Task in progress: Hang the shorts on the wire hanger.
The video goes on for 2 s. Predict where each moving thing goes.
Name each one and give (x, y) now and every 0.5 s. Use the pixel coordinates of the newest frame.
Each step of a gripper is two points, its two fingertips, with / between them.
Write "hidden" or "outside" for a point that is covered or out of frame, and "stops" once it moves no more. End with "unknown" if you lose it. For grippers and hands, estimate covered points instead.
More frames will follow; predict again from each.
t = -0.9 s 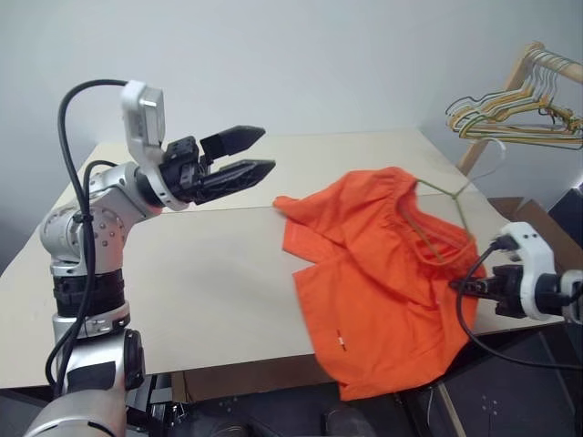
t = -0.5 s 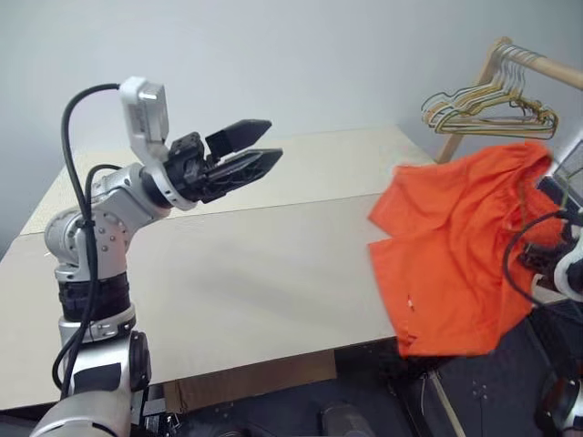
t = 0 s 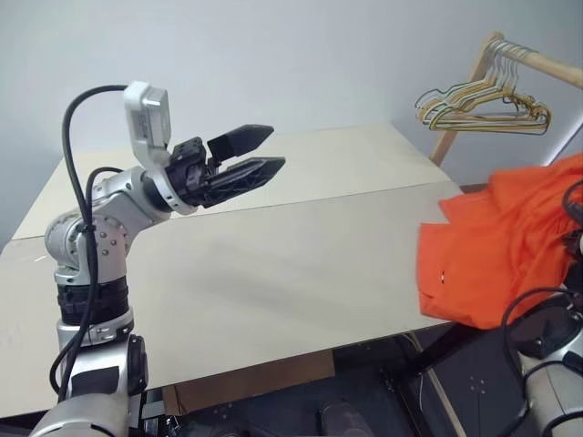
orange shorts: (504, 246) (504, 259) (504, 261) (505, 263) (507, 267)
left gripper: (273, 128)/(285, 160) (277, 134)/(288, 167) (279, 136)/(290, 170) (272, 145)/(286, 179) (256, 166)/(275, 199)

